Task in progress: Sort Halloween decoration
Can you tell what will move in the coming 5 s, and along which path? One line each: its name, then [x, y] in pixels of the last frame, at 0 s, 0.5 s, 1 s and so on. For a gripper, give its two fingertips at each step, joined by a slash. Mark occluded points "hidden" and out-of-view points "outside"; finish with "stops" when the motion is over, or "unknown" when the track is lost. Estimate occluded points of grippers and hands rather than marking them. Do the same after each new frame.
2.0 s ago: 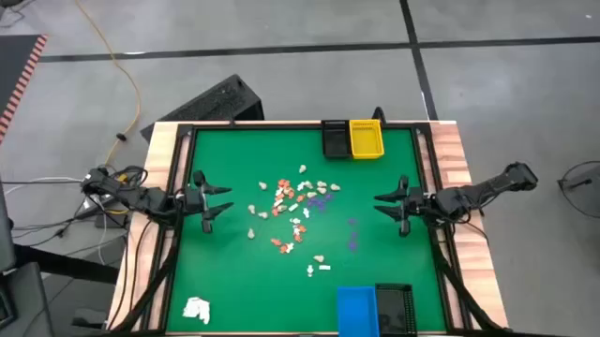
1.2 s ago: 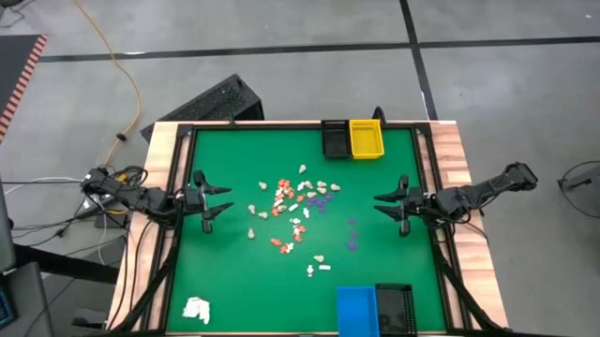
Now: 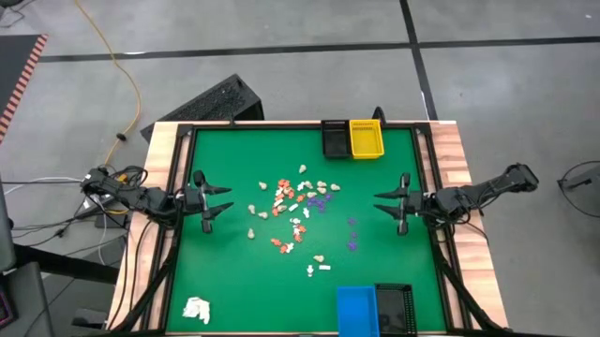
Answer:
robot's left gripper: [231, 191]/[233, 203] [231, 191]/[232, 202] [231, 193]/[231, 203] [222, 185]/[220, 196] [219, 168]/[222, 181] [209, 164]/[212, 175] [214, 169]/[217, 180] stops
robot's right gripper: [371, 205]/[372, 196] [372, 211]/[371, 203] [375, 200]/[374, 194] [379, 189]/[377, 183] [363, 175]/[366, 167] [341, 180]/[345, 172] [338, 183]/[344, 171] [331, 189]/[338, 176] [333, 190]/[338, 181] [332, 184]/[334, 182] [332, 174]/[333, 172]

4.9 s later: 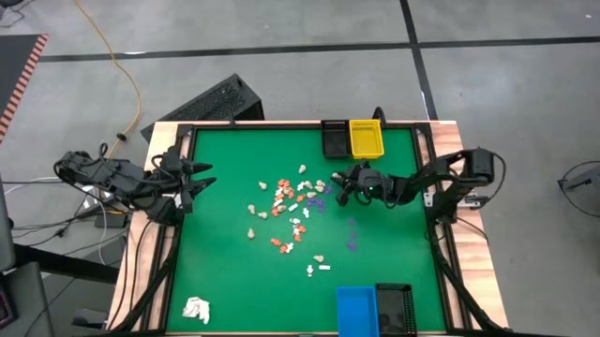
beige skull: [336, 176] hidden hidden hidden hidden hidden hidden [383, 315] stops
robot's right gripper: [332, 175]/[333, 173] [332, 204]/[333, 202] [358, 266]/[358, 265] [393, 283]/[394, 281] [395, 309]/[396, 306] [396, 311]/[401, 302] [364, 281]/[369, 269] [323, 247]/[325, 234] [319, 253]/[319, 240] [316, 260]/[315, 248] [316, 252]/[316, 240]

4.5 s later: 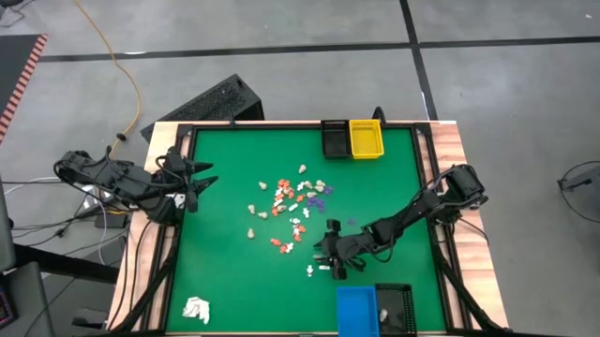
beige skull: [319, 258] [315, 252] [312, 246] [310, 242] [310, 242] [311, 241] [312, 238] [353, 273] [383, 312] hidden hidden
robot's right gripper: [316, 260]/[315, 248] [316, 252]/[316, 240] [313, 249]/[312, 237] [310, 248]/[309, 236] [307, 249]/[306, 238] [308, 243]/[308, 239] [310, 240]/[310, 237] [354, 279]/[354, 277] [387, 317]/[389, 315] [397, 312]/[402, 307] [378, 304]/[383, 298]

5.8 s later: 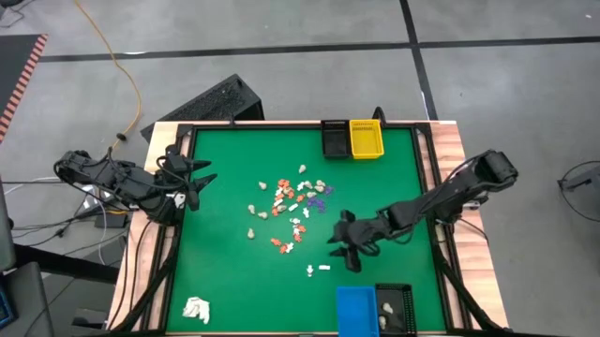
white ghost: [324, 268] [324, 268] [324, 268] hidden hidden hidden hidden hidden hidden [350, 316] [350, 316]
robot's right gripper: [328, 256]/[327, 245] [326, 270]/[322, 259] [326, 269]/[322, 258] [324, 271]/[320, 260] [325, 272]/[322, 262] [325, 263]/[324, 259] [328, 260]/[328, 260] [351, 291]/[351, 291] [356, 309]/[356, 304] [335, 294]/[334, 284] [307, 274]/[302, 265]

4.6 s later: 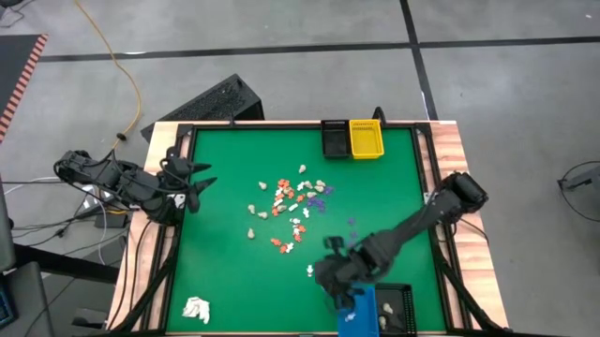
white ghost: [310, 271] hidden hidden hidden hidden hidden hidden hidden hidden [343, 317] [343, 317]
robot's right gripper: [323, 284]/[321, 274] [309, 275]/[302, 265] [312, 278]/[301, 269] [315, 274]/[305, 266] [311, 270]/[308, 267] [310, 268]/[309, 267] [335, 298]/[335, 297] [359, 311]/[358, 306] [348, 296]/[348, 285] [361, 216]/[365, 205] [363, 208]/[367, 199]

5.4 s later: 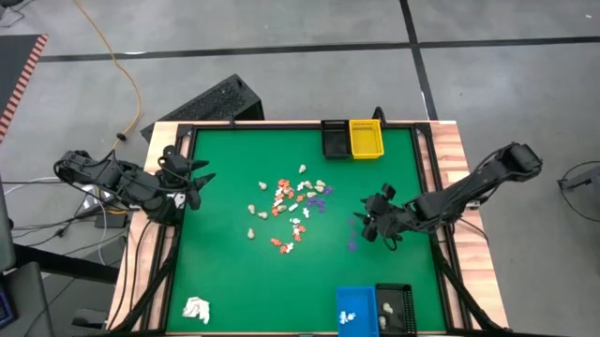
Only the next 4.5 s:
purple spider: [352, 222] [352, 222] [351, 222] [350, 216] hidden hidden [360, 136] stops
robot's right gripper: [354, 213]/[360, 201] [345, 223]/[351, 209] [348, 223]/[351, 214] [348, 218]/[348, 218] [350, 178]/[350, 178] [368, 138]/[368, 138] [352, 148]/[357, 142] [348, 215]/[350, 207] [353, 234]/[356, 226] [351, 236]/[354, 229]

